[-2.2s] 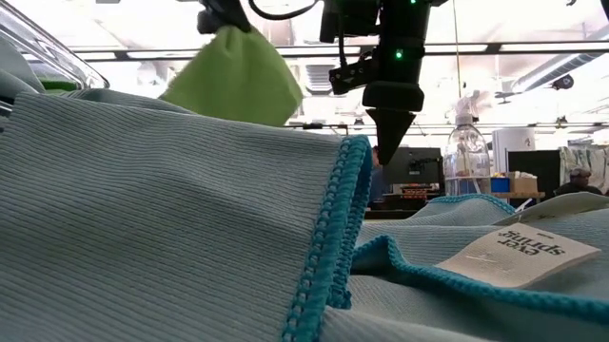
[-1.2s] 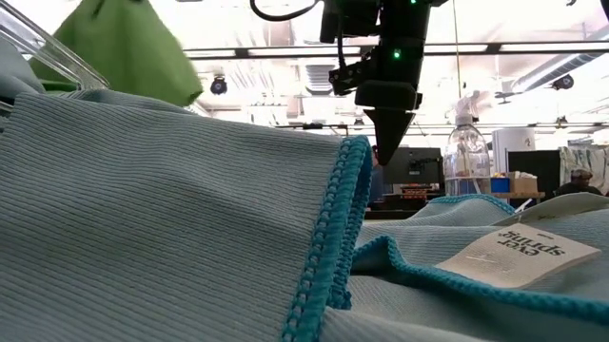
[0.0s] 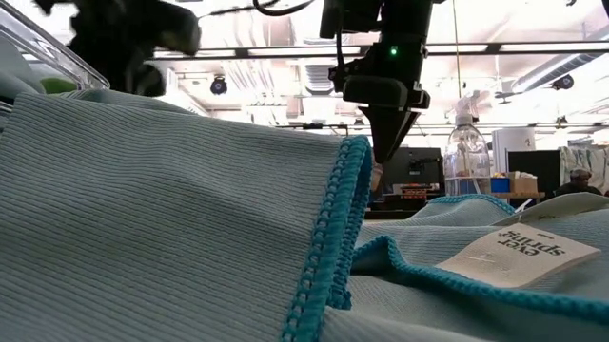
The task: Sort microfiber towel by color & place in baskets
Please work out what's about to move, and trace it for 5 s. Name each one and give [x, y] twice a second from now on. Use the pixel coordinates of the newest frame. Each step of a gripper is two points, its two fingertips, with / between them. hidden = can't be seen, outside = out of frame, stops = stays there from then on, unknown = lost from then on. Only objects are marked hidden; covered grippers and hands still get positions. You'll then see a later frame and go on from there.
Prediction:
green microfiber towel: hidden [128, 119] [128, 119] [128, 119] [128, 119] [136, 123] [145, 128] stops
light blue towel with tags: [471, 261] [471, 261] [471, 261] [471, 261] [471, 261] [460, 267] [447, 274] stops
light blue ribbed towel: [176, 223] [176, 223] [176, 223] [176, 223] [176, 223] [159, 222] [138, 220] [135, 221] [131, 222] stops
robot's left gripper: [129, 137]/[127, 136] [145, 99]/[140, 94] [131, 74]/[125, 66] [85, 33]/[70, 17] [68, 23]/[50, 5] [54, 20]/[32, 1] [44, 11]/outside [42, 2]/outside stops
robot's right gripper: [381, 160]/[386, 158] [381, 160]/[386, 157] [386, 160]/[389, 158] [394, 133]/[395, 141] [524, 172]/[513, 186] [545, 290]/[533, 294] [484, 300]/[487, 304] [363, 178]/[375, 202] [298, 129]/[310, 156] [302, 239]/[311, 247] [294, 261]/[313, 270]

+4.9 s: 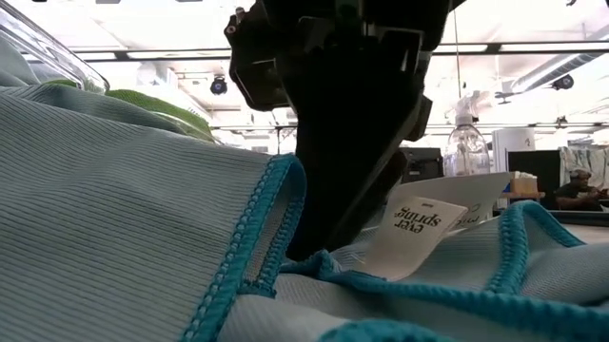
light blue towel with tags: [442, 274] [442, 271] [429, 223] [409, 157] hidden hidden hidden hidden hidden hidden hidden
light blue ribbed towel: [128, 223] [127, 223] [123, 221] [138, 217] [186, 214] [195, 210] [195, 209] [195, 209] [195, 209] [199, 211] [211, 210]
robot's left gripper: [43, 1]/outside [44, 0]/outside [44, 0]/outside [42, 2]/outside outside outside outside stops
robot's right gripper: [298, 263]/[313, 270] [306, 267]/[310, 268] [288, 209]/[288, 209] outside outside outside outside/[219, 5] outside/[253, 78] [159, 10]/[225, 114] [153, 73]/[223, 171] [181, 190]/[235, 250]

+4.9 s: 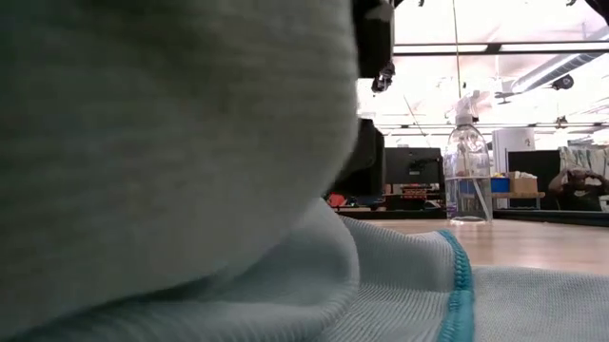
light blue towel with tags: hidden hidden hidden hidden [14, 90] [18, 116] [22, 141] [24, 157] stops
light blue ribbed towel: [209, 211] [217, 207] [159, 139] [101, 70] [43, 2] [45, 38] [48, 74] [50, 95] stops
robot's right gripper: [169, 166]/[231, 237] [183, 189]/[186, 193] outside outside outside outside outside outside outside outside outside

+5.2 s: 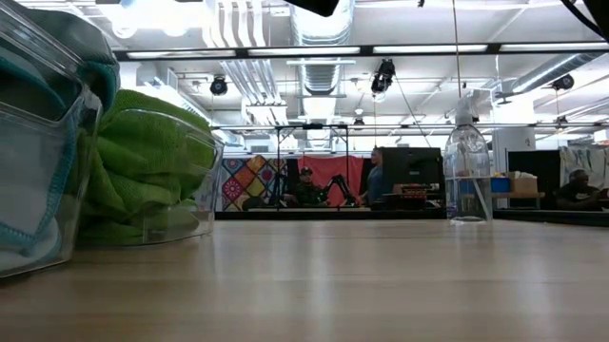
robot's right gripper: outside outside/[311, 7] [313, 3]/[308, 22] [350, 56]/[346, 72] [421, 44]/[412, 62] [456, 93]/[457, 109] [462, 116]/[460, 129] [461, 87]/[454, 101] [492, 74]/[481, 90] [504, 55]/[491, 72] [509, 57]/[495, 74]

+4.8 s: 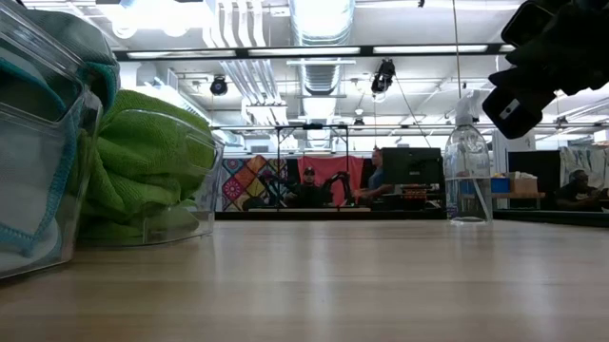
robot's right gripper: [505, 57]/[492, 74] [511, 58]/[496, 74] [516, 74]/[502, 90] [514, 73]/[503, 91] [514, 41]/[502, 61] [455, 77]/[453, 90] [459, 69]/[459, 79] [471, 63]/[472, 72] [470, 66]/[471, 75] [468, 104]/[472, 108] [465, 109]/[468, 112]

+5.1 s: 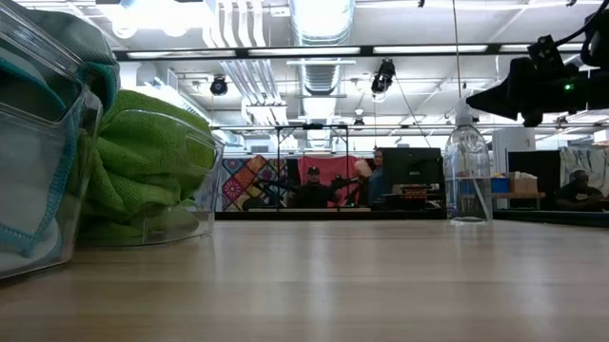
green microfiber towel: [145, 128] [145, 128] [145, 128] [145, 129] [146, 135] [147, 150] stops
robot's left gripper: outside outside outside outside [66, 42]/[28, 25] [166, 123]/[158, 118] [179, 115]/[176, 110] [173, 88]/[171, 81] [169, 109]/[172, 101] [162, 122]/[167, 114] [163, 132]/[169, 125]
robot's right gripper: [465, 107]/[468, 110] [471, 131]/[475, 131] stops

